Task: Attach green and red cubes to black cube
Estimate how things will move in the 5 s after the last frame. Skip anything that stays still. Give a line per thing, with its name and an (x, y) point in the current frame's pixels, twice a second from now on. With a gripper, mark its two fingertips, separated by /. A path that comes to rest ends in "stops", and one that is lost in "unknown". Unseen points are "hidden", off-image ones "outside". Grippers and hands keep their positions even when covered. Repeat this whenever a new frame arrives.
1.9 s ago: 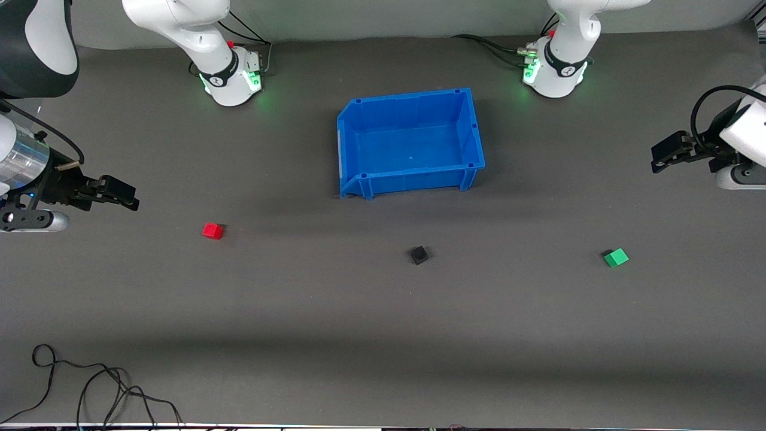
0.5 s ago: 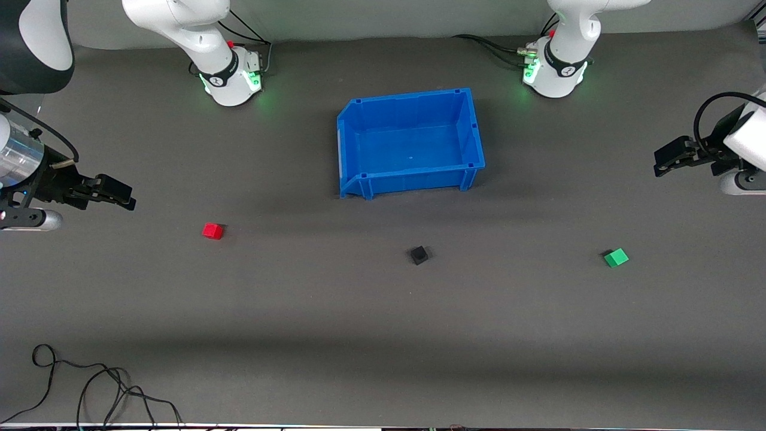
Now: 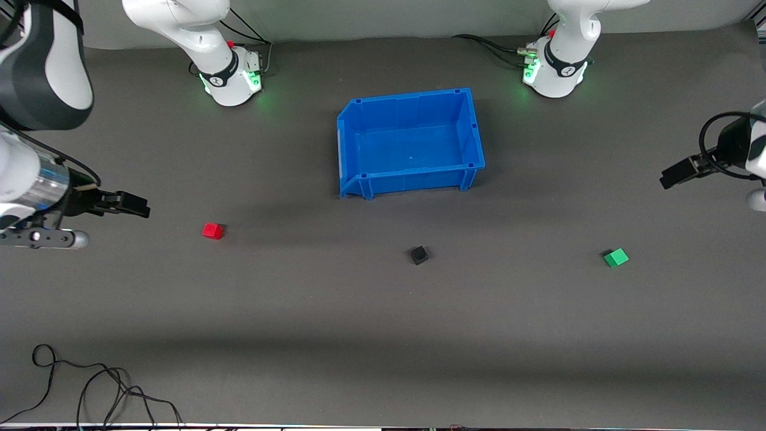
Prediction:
red cube: (213, 231) (213, 231) (213, 231) (213, 231) (212, 231) (211, 230) (206, 231) (220, 236) (262, 247) (325, 260) (368, 261)
green cube: (616, 257) (616, 257) (616, 257) (616, 257) (616, 257) (616, 257) (616, 257) (616, 257) (617, 261) (593, 269) (551, 267)
robot's left gripper: (665, 184)/(711, 168) (667, 214)/(691, 178) (674, 254)/(672, 214) (689, 266)/(666, 233) (662, 263)/(640, 234) (643, 268)/(625, 240) (637, 270)/(619, 243) (628, 271)/(614, 248) (624, 268)/(616, 255) (607, 271)/(601, 260) (553, 278)/(548, 266)
robot's right gripper: (106, 212)/(147, 213) (137, 216)/(174, 219) (176, 228)/(207, 232) (190, 225)/(219, 229) (189, 228)/(215, 233) (192, 231)/(216, 235) (199, 236)/(212, 239) (208, 239)/(219, 245) (253, 246)/(262, 256) (326, 257)/(333, 269) (381, 256)/(386, 269)

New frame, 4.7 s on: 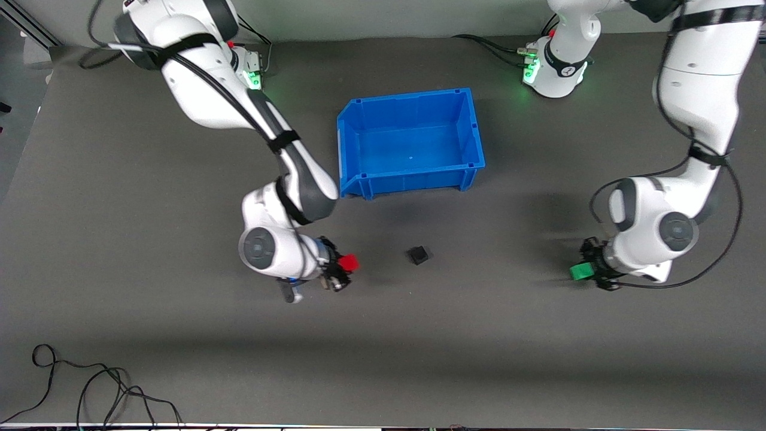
red cube: (348, 263) (378, 260) (398, 260) (400, 266) (403, 264) (407, 262) (410, 261) stops
green cube: (582, 272) (535, 265) (495, 259) (470, 254) (459, 250) (449, 249) (441, 250) stops
robot's left gripper: (589, 277)/(583, 265) (538, 275)/(533, 263) (500, 262)/(495, 251) (478, 261)/(472, 249) (466, 255)/(459, 244) (460, 255)/(453, 244) (448, 254)/(442, 244) (445, 254)/(438, 244) (445, 257)/(438, 246) (468, 278)/(451, 249) (523, 297)/(513, 262)
robot's right gripper: (342, 260)/(348, 273) (390, 249)/(395, 262) (389, 260)/(393, 273) (397, 263)/(401, 275) (399, 263)/(403, 275) (399, 263)/(403, 275) (404, 259)/(409, 271) (404, 259)/(409, 271) (405, 258)/(410, 272) (400, 254)/(411, 282) (337, 247)/(357, 275)

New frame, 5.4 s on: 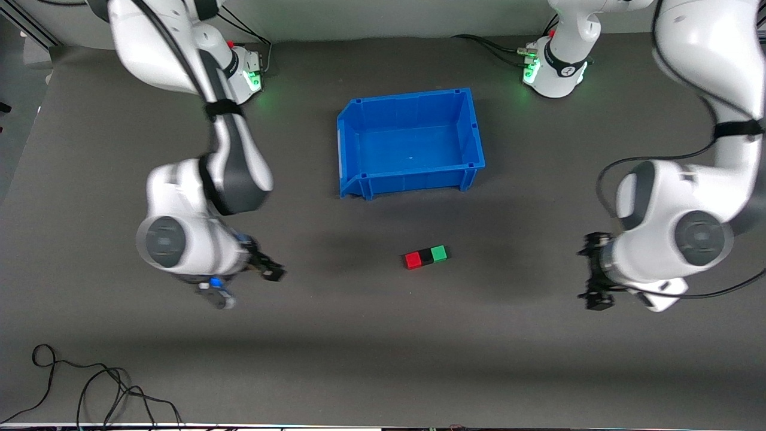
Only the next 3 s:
robot's left gripper: (582, 295)/(581, 256) (670, 248)/(688, 210) (707, 206)/(741, 173) (692, 190)/(743, 182) (684, 180)/(737, 182) (667, 171)/(722, 173) (655, 160)/(709, 164)
robot's right gripper: (252, 245)/(280, 268) (200, 229)/(233, 248) (180, 222)/(216, 238) (148, 214)/(187, 225) (122, 187)/(161, 195) (109, 168)/(150, 174) (93, 168)/(136, 175)

